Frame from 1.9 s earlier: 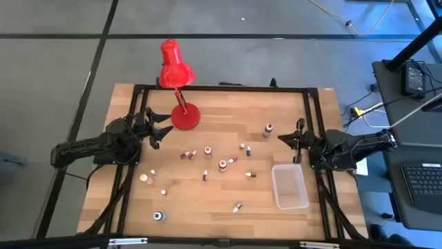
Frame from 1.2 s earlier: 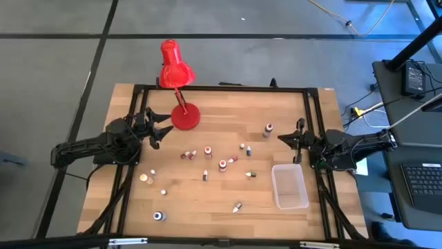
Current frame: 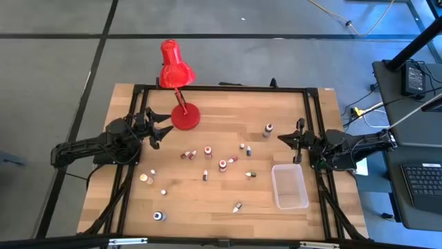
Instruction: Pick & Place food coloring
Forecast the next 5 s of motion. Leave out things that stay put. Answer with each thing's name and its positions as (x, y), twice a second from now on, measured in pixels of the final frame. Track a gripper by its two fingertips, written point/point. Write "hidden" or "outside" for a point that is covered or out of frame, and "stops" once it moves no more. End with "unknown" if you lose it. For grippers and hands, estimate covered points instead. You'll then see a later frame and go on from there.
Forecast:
robot's right gripper: (278, 137)/(278, 137) (278, 137)/(278, 137) (278, 137)/(278, 137) (278, 137)/(278, 137) (280, 132)/(280, 132) (279, 136)/(281, 129) (281, 133)/(283, 122) (279, 123)/(284, 114) (270, 120)/(277, 113) (267, 125)/(273, 118) (267, 130)/(273, 123)

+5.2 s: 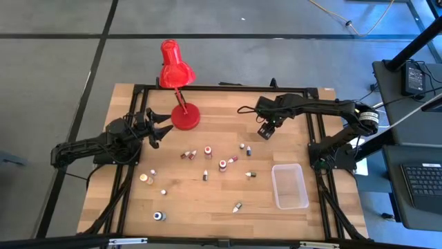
robot's right gripper: (267, 129)/(272, 124) (269, 128)/(271, 125) (273, 145)/(275, 142) (292, 166)/(295, 162) (297, 170)/(300, 166) (296, 170)/(299, 167) (296, 170)/(301, 165) (297, 169)/(302, 164) (295, 171)/(301, 163) (288, 161)/(297, 152) (254, 165)/(255, 151)

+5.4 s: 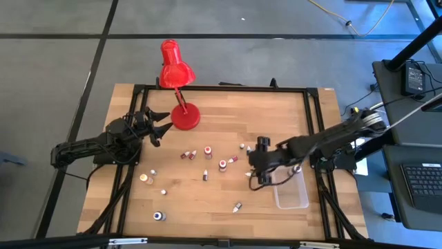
robot's right gripper: (251, 169)/(251, 156) (254, 177)/(253, 170) (251, 177)/(251, 172) (251, 177)/(251, 172) (251, 177)/(251, 173) (254, 175)/(253, 172) (266, 181)/(267, 178) (286, 195)/(287, 192) (287, 198)/(288, 195) stops

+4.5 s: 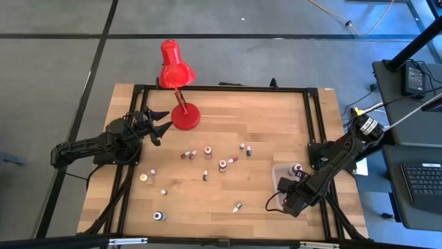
robot's right gripper: (290, 196)/(291, 193) (289, 196)/(291, 192) (291, 196)/(293, 192) (266, 177)/(266, 172) (246, 186)/(242, 180) (245, 190)/(239, 178) (246, 167)/(247, 155) (245, 154)/(251, 145) (247, 154)/(253, 147) (251, 153)/(252, 150) (258, 153)/(259, 150)

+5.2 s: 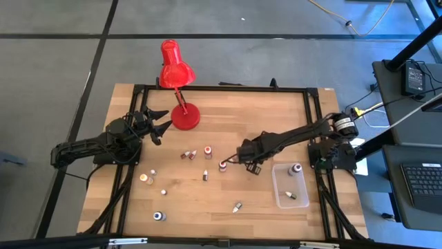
robot's right gripper: (258, 156)/(259, 153) (275, 180)/(276, 177) (292, 196)/(293, 193) (292, 195)/(293, 192) (290, 197)/(292, 193) (294, 193)/(296, 188) (265, 175)/(265, 168) (240, 161)/(238, 149) (239, 147)/(239, 136) (241, 149)/(242, 139) (241, 148)/(241, 144)

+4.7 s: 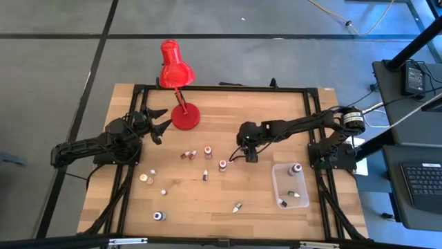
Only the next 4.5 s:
small white-capped food coloring bottle: (242, 146) hidden hidden hidden hidden hidden (288, 196) stops
robot's right gripper: (241, 150)/(241, 142) (241, 149)/(241, 145) (241, 148)/(241, 145) (249, 168)/(249, 165) (277, 187)/(277, 184) (289, 196)/(289, 193) (288, 197)/(289, 195) (291, 202)/(293, 196) (276, 185)/(277, 178) (256, 168)/(256, 160)

